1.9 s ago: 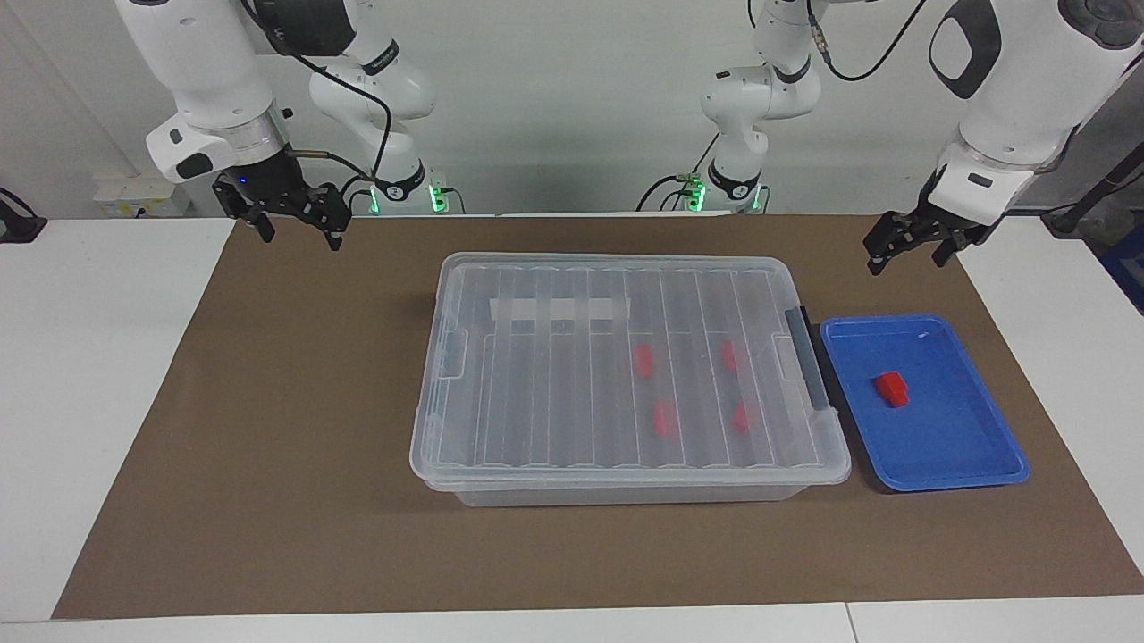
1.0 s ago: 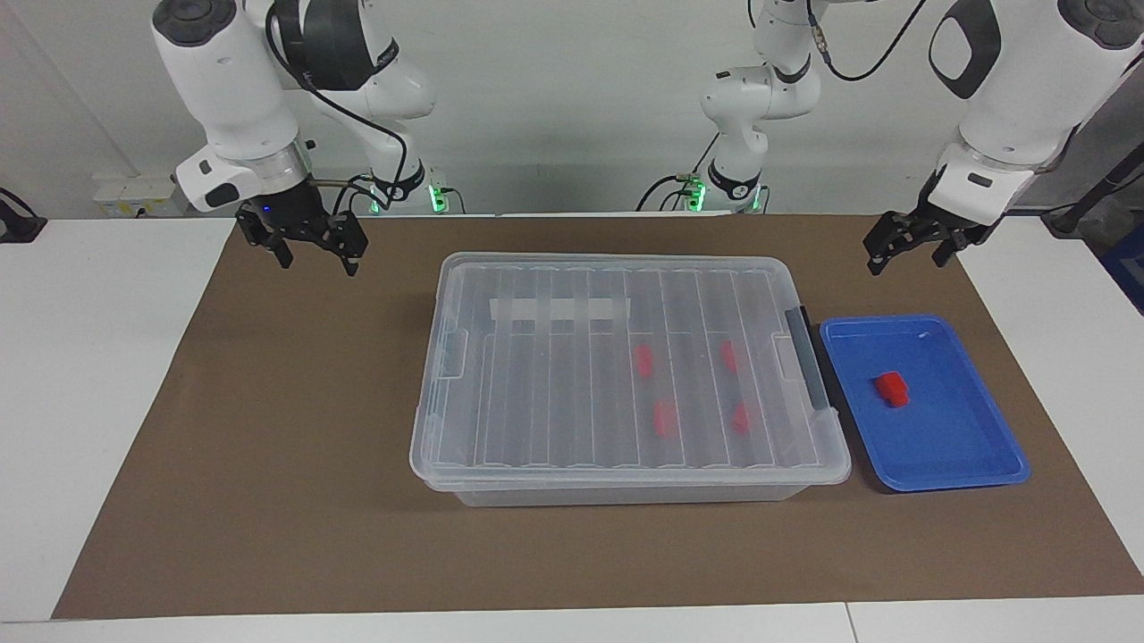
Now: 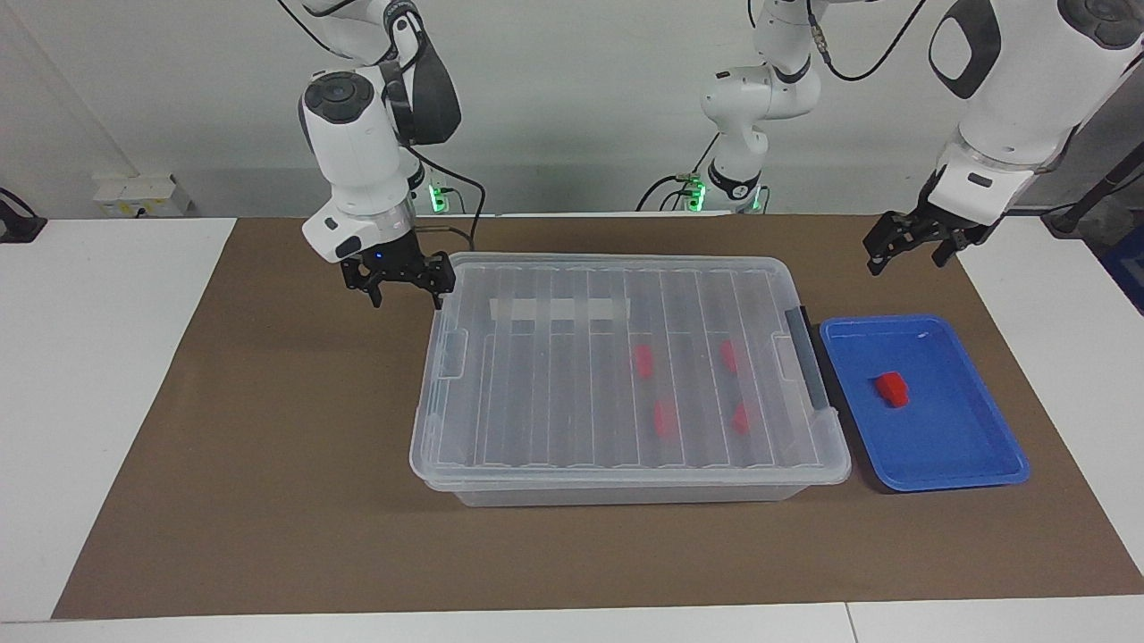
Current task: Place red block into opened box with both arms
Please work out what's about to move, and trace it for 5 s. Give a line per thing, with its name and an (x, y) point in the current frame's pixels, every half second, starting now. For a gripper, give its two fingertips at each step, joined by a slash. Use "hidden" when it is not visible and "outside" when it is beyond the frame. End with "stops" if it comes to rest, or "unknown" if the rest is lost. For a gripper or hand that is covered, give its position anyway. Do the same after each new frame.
clear plastic lid: (624, 364) (624, 364) (622, 364) (589, 364) (536, 364) (493, 364) (467, 364) stops
red block: (892, 388) (892, 388) (892, 388) (892, 388) (892, 388) (894, 390) (896, 391) (898, 390) (911, 374) (871, 296) (765, 278)
robot's left gripper: (879, 269)/(938, 260) (876, 268)/(936, 259) (909, 267)/(971, 259) (1006, 279)/(1068, 274) (929, 364)/(982, 363) (891, 394)/(940, 395) (880, 397)/(923, 397) (888, 398)/(910, 398) (904, 379)/(922, 378) (867, 304)/(886, 301) (745, 283)/(763, 278)
robot's right gripper: (381, 303)/(438, 306) (399, 301)/(454, 303) (392, 303)/(446, 305) (354, 309)/(408, 313) (307, 312)/(363, 310) (266, 314)/(323, 304) (246, 313)/(304, 302) (241, 312)/(300, 300) (264, 279)/(324, 277) (290, 246)/(352, 254) (269, 230)/(333, 240)

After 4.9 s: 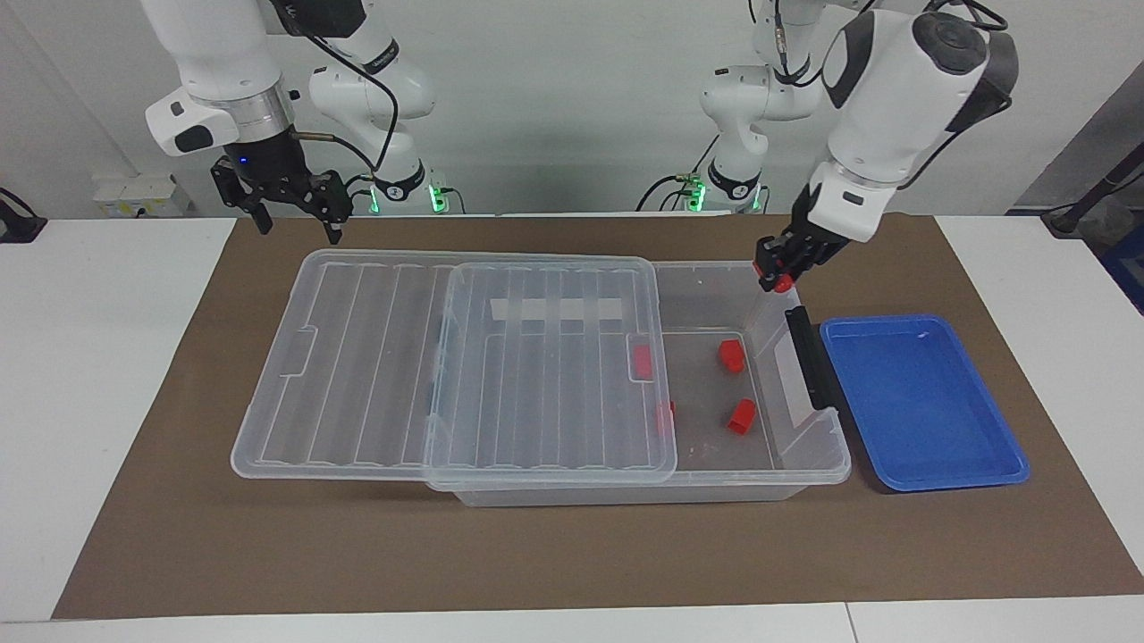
red block: (776, 279) (720, 277) (724, 312) (721, 339) (716, 361) (709, 374) (705, 383) stops
robot's left gripper: (767, 287)/(785, 282) (707, 284)/(726, 280) (716, 322)/(734, 317) (711, 352)/(727, 347) (707, 371)/(723, 366) (700, 387)/(716, 383) (695, 394)/(711, 390) (693, 396)/(713, 391) (683, 393)/(728, 383) (706, 363)/(755, 350) (774, 315)/(828, 298)
robot's right gripper: (269, 229)/(334, 239) (268, 235)/(331, 245) (268, 235)/(331, 245) (269, 232)/(333, 241) (265, 232)/(327, 241) (266, 233)/(329, 241) (267, 234)/(330, 242) (268, 236)/(330, 244) (259, 252)/(318, 260) (240, 290)/(265, 293) (239, 321)/(240, 321)

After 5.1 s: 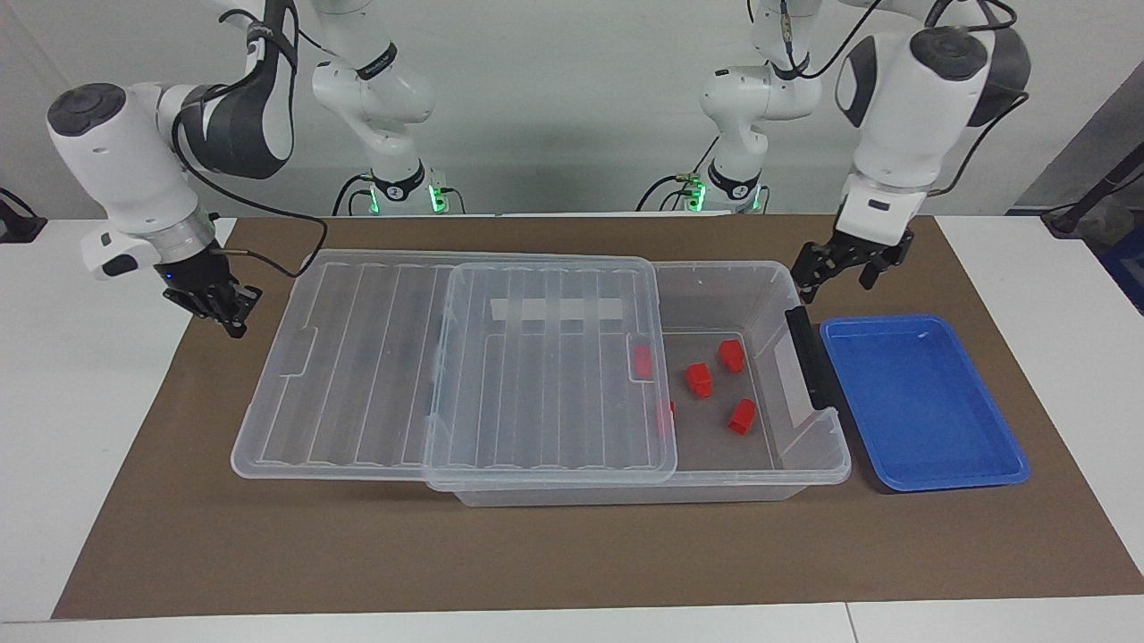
clear plastic lid: (463, 364) (466, 364) (494, 364) (545, 364) (586, 364) (599, 364) (612, 364) stops
robot's left gripper: (808, 301)/(862, 286) (877, 268)/(934, 258) (877, 270)/(934, 261) (875, 274)/(932, 266) (871, 276)/(928, 267) (865, 276)/(922, 268) (865, 276)/(922, 268) (867, 276)/(924, 267) (866, 275)/(923, 267) (858, 276)/(915, 269) (854, 275)/(912, 269)
robot's right gripper: (239, 332)/(239, 332) (258, 351)/(259, 351) (299, 348)/(299, 348) (355, 337)/(355, 337) (392, 331)/(393, 330) (405, 327)/(405, 327) (417, 324)/(418, 324) (420, 324)/(420, 323) (420, 323)/(420, 323) (416, 320)/(416, 320) (347, 300)/(359, 300)

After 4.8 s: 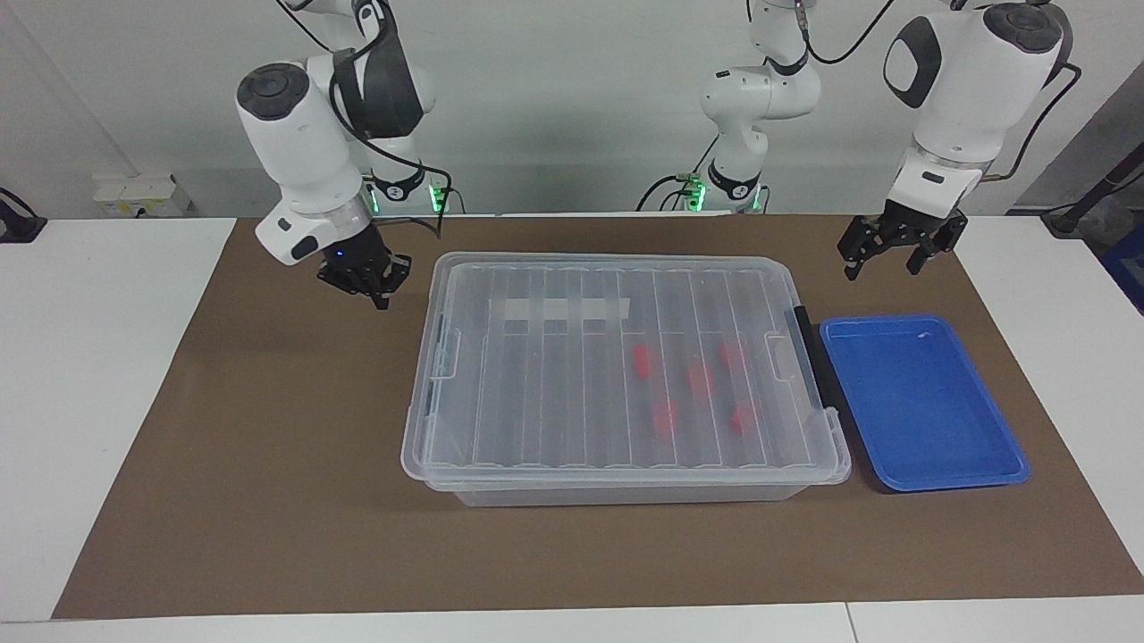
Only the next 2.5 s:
robot's right gripper: (385, 306)/(386, 306) (293, 279)/(336, 282) (254, 245)/(320, 251) (265, 243)/(329, 250) stops

